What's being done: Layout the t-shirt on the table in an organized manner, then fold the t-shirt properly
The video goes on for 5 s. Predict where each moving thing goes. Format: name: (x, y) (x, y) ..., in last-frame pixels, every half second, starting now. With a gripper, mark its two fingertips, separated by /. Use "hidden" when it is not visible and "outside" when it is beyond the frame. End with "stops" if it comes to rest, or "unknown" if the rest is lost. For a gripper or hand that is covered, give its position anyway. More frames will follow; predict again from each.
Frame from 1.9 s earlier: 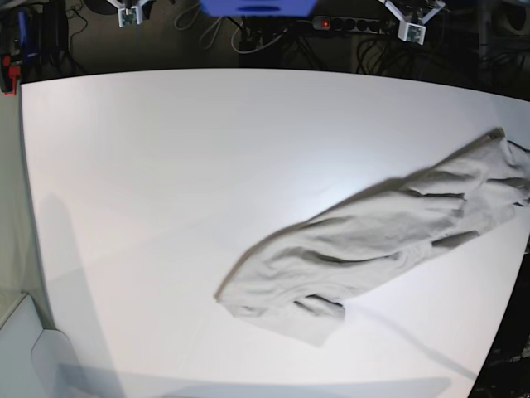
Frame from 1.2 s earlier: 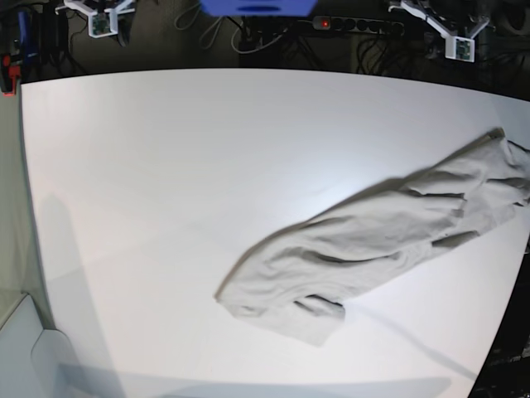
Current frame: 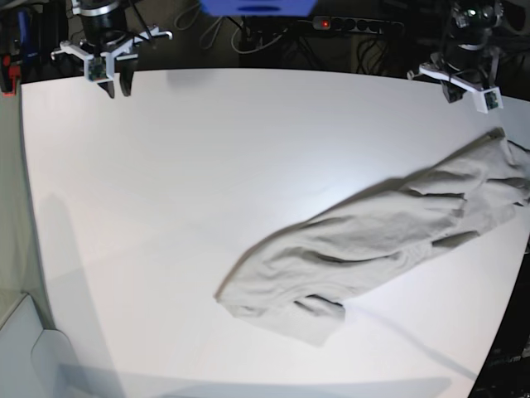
grey t-shirt: (378, 237) (378, 237) (378, 237) (378, 237) (378, 237) (378, 237) (378, 237) (378, 237) (378, 237) (372, 241) (365, 247)
robot's left gripper: (449, 99)/(449, 99) (485, 111)/(458, 120) (493, 126)/(467, 134) (514, 130)/(491, 140) outside/(512, 137) (516, 149)/(498, 163) (518, 153)/(496, 165) (503, 169)/(481, 180) (496, 156)/(479, 165) (493, 171)/(492, 171) (465, 229)/(464, 229)
robot's right gripper: (130, 94)/(118, 96) (138, 105)/(126, 107) (141, 115)/(129, 116) (141, 119)/(127, 120) (145, 119)/(122, 121) (145, 119)/(122, 121) (146, 120)/(122, 122) (146, 120)/(123, 122) (144, 123)/(121, 125) (144, 122)/(121, 124) (132, 182)/(121, 183)

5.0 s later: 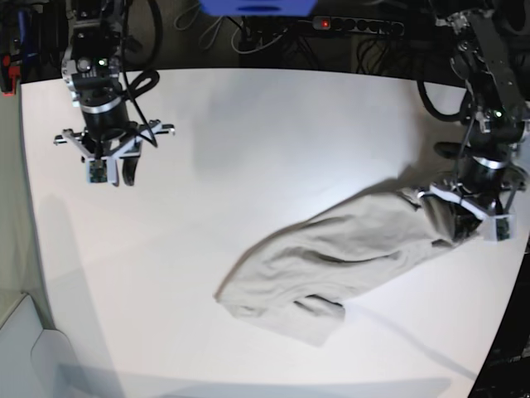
grey t-shirt: (364, 247) (356, 247) (313, 224) (313, 219) stops
robot's left gripper: (457, 235)/(456, 235) (320, 293)/(319, 293) (176, 219)/(175, 218) (210, 239)/(156, 194) (383, 231)/(324, 222) (414, 155)/(360, 149) (414, 150)/(361, 144) stops
robot's right gripper: (132, 182)/(121, 183) (134, 168)/(123, 168) (69, 156)/(59, 155) (69, 155)/(49, 154) (88, 217)/(66, 217) (242, 277)/(220, 293) (316, 257)/(302, 274) (323, 252)/(309, 268) (335, 253)/(320, 268) (325, 251)/(310, 265) (313, 244)/(311, 245)

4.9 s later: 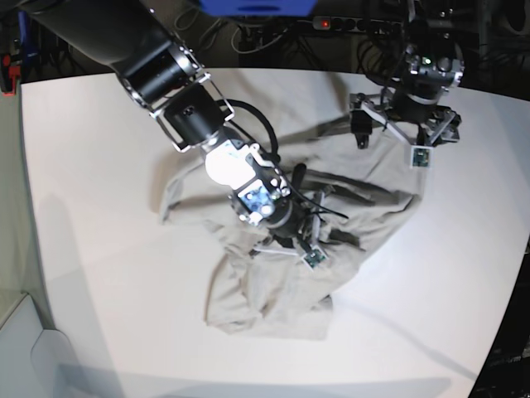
grey t-shirt: (308, 219) (320, 224) (306, 223) (298, 222) (298, 222) (298, 223) (306, 217) (324, 202) (337, 197) stops
robot's left gripper: (415, 151)/(361, 145) (416, 153)/(362, 147) (416, 172)/(362, 169) (405, 167)/(355, 168) (388, 170)/(388, 170) (389, 172)/(389, 172) (414, 153)/(414, 153) (458, 132)/(458, 132) (469, 122)/(469, 122) stops
robot's right gripper: (312, 239)/(310, 241) (344, 295)/(341, 297) (283, 285)/(281, 286) (285, 279)/(282, 280) (285, 282)/(282, 283) (283, 280)/(281, 281) (281, 267)/(257, 281) (257, 287)/(233, 297) (300, 253)/(284, 265) (344, 231)/(321, 254) (346, 226)/(328, 244)

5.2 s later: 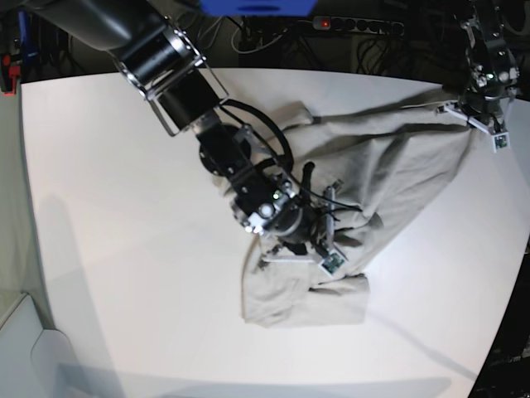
grey t-shirt: (340, 197) (291, 221) (273, 212) (272, 212) (271, 212) (275, 216) (300, 235) (315, 234) (325, 234) stops
robot's left gripper: (466, 120)/(466, 120) (462, 125)/(462, 125) (460, 130)/(460, 130) (455, 191)/(455, 191) (342, 284)/(342, 284) (293, 271)/(293, 271) (348, 277)/(348, 277) (411, 296)/(410, 296) (404, 197)/(404, 197) (417, 183)/(417, 183) (419, 186)/(418, 186)
robot's right gripper: (326, 239)/(324, 241) (149, 298)/(146, 299) (126, 229)/(105, 233) (123, 226)/(94, 231) (119, 185)/(119, 185) (118, 176)/(117, 176) (122, 169)/(122, 169) (167, 153)/(166, 153) (248, 173)/(233, 184) (277, 178)/(257, 192) (281, 168)/(262, 182)

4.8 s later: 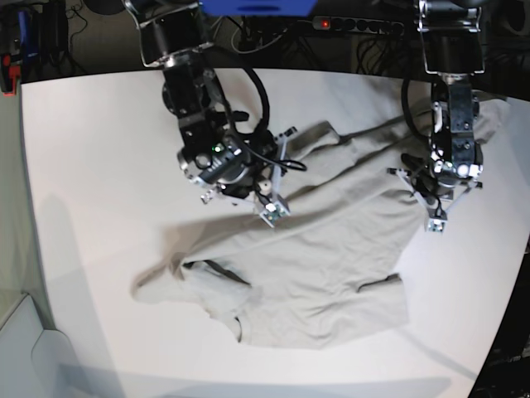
grey t-shirt: (326, 234) (324, 233) (321, 233) (318, 232) (316, 230) (314, 228) (314, 228) (331, 239) (349, 234) (359, 231) (359, 231)
robot's left gripper: (419, 186)/(419, 186) (418, 186)/(418, 186) (418, 186)/(418, 186) (419, 186)/(419, 186) (420, 188)/(420, 188) (409, 222)/(408, 222) (340, 163)/(340, 163) (433, 176)/(432, 176) (456, 215)/(456, 215) (437, 137)/(437, 137) (434, 171)/(434, 171)
robot's right gripper: (281, 169)/(262, 183) (285, 159)/(267, 172) (313, 153)/(303, 163) (266, 171)/(264, 173) (163, 163)/(162, 164) (160, 154)/(159, 155) (139, 212)/(138, 213) (163, 251)/(161, 252) (183, 239)/(182, 240) (196, 230)/(195, 231) (232, 306)/(231, 307)

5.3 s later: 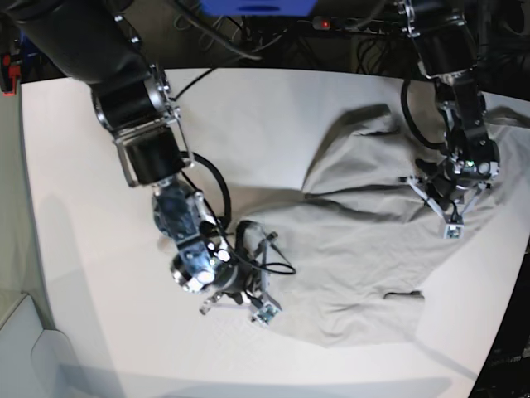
robot's left gripper: (427, 203)/(427, 203) (454, 291)/(453, 291) (443, 300)/(443, 300) (439, 279)/(439, 279) (432, 179)/(432, 179) stops
robot's right gripper: (262, 284)/(262, 284) (269, 312)/(269, 313) (249, 306)/(247, 307) (268, 270)/(251, 289) (279, 269)/(264, 289) (274, 257)/(261, 274) (256, 252)/(254, 255) (187, 300)/(185, 303) (236, 338)/(225, 347) (161, 281)/(150, 292) (204, 216)/(183, 239)

